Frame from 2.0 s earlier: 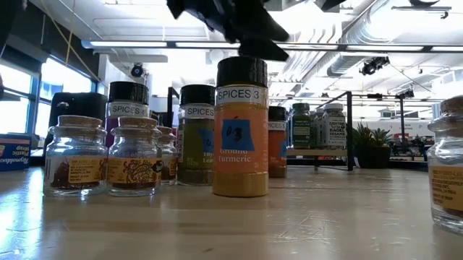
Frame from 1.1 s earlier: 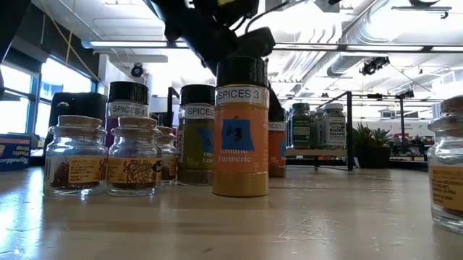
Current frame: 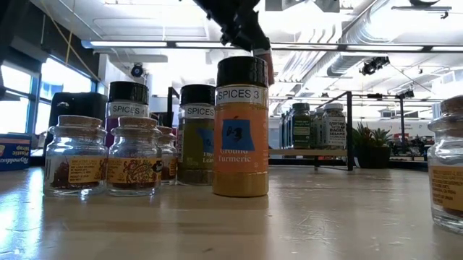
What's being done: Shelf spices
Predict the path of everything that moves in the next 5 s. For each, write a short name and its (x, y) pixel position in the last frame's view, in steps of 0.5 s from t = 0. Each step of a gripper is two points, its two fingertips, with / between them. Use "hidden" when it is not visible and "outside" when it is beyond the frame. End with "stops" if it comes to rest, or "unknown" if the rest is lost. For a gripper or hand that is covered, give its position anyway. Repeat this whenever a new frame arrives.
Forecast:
red-orange spice bottle: (263, 63) hidden hidden hidden hidden hidden (273, 131) stops
robot's left gripper: (262, 54)/(268, 50) (254, 98)/(259, 97) (262, 116)/(268, 116) (268, 115)/(276, 115) (251, 99)/(257, 97) (258, 119)/(260, 119) (260, 113)/(261, 113) (239, 42)/(239, 42) (178, 4)/outside (143, 72)/(141, 60) (144, 113)/(129, 105)
robot's right gripper: outside outside/(330, 9) outside/(331, 10) outside/(334, 13) (319, 1)/(335, 14) (320, 1)/(336, 14) (320, 2)/(336, 15) (324, 9)/(334, 17) (336, 21)/(330, 28) (338, 16)/(333, 26) (338, 10)/(339, 23)

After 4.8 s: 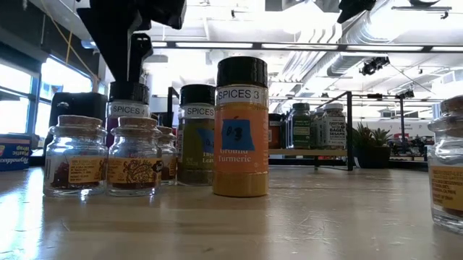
purple-label spice bottle: (127, 133) hidden hidden hidden (174, 113) (227, 22) (237, 27) (238, 28) (257, 25) (266, 10) (264, 0)
green thyme bottle: (197, 135) (203, 135) (203, 135) (207, 135) stops
corked glass jar with barcode: (159, 156) (169, 157) stops
robot's left gripper: (138, 100)/(127, 93) (146, 115)/(135, 108) (143, 139)/(168, 133) (155, 172)/(185, 166) (154, 141)/(169, 134) (210, 24)/outside (222, 29)/(239, 9) (223, 30)/(240, 9) (199, 28)/outside outside outside
robot's right gripper: (339, 10)/(338, 22) (337, 10)/(339, 23) (338, 11)/(339, 23) (339, 12)/(340, 24) (335, 8)/(334, 20) outside/(271, 2) (255, 25)/(240, 34) (243, 30)/(227, 39) (257, 35)/(250, 44) outside/(256, 8) outside

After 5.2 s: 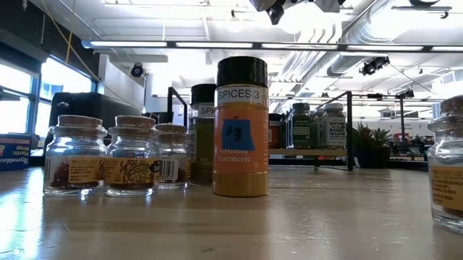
purple-label spice bottle: (263, 0) (265, 0) (265, 10) (265, 26) (265, 92) (271, 120) (279, 127) stops
robot's left gripper: outside outside outside (265, 27)/(273, 14) (265, 96)/(275, 92) (270, 108)/(279, 105) (272, 106)/(284, 103) (276, 92)/(283, 89) (275, 101)/(276, 101) (271, 98)/(273, 97) (285, 103)/(285, 103)
robot's right gripper: outside outside outside (303, 6)/(303, 19) outside outside outside outside outside stops

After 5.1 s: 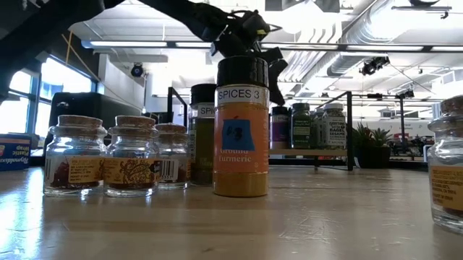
green thyme bottle: (208, 135) (208, 135) (208, 135) (208, 135) (208, 135) (208, 135) (208, 135) (208, 135) (208, 134) (230, 92) (244, 94)
robot's left gripper: (283, 104)/(283, 104) (277, 103)/(277, 103) (267, 70)/(267, 70) (214, 31)/(214, 31) (204, 12)/(209, 1) (204, 66)/(224, 47) (204, 87)/(226, 71) (209, 108)/(215, 102) (212, 111)/(217, 105) (222, 80)/(231, 69) (250, 65)/(261, 58)
robot's right gripper: outside outside outside outside/(324, 3) outside/(312, 3) outside/(314, 3) outside/(325, 10) outside/(327, 10) outside/(330, 6) outside outside

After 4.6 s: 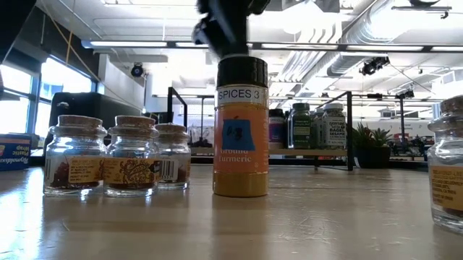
green thyme bottle: (236, 82) (246, 97) (256, 112) (266, 125) (266, 126) (265, 127) (272, 128) (277, 128) stops
robot's left gripper: (234, 68)/(244, 57) (250, 68)/(261, 62) (254, 102)/(264, 100) (264, 106)/(275, 105) (265, 93)/(277, 91) (248, 110)/(253, 109) (263, 120)/(266, 120) (260, 120)/(263, 119) (267, 35)/(270, 31) outside (247, 48)/outside

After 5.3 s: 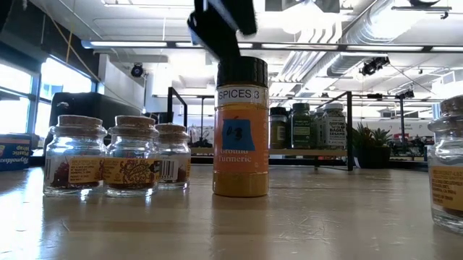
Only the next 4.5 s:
ground turmeric bottle: (241, 127) (241, 127) (241, 127) (240, 126) (274, 87) (273, 104) (275, 112) (280, 117) (299, 146) (309, 161)
robot's left gripper: (241, 73)/(251, 38) (245, 82)/(254, 60) (248, 94)/(259, 73) (249, 98)/(256, 83) (269, 69)/(282, 63) (265, 91)/(277, 87) (269, 99)/(281, 95) (272, 98)/(285, 94) (273, 102)/(288, 98) (306, 66)/(307, 63)

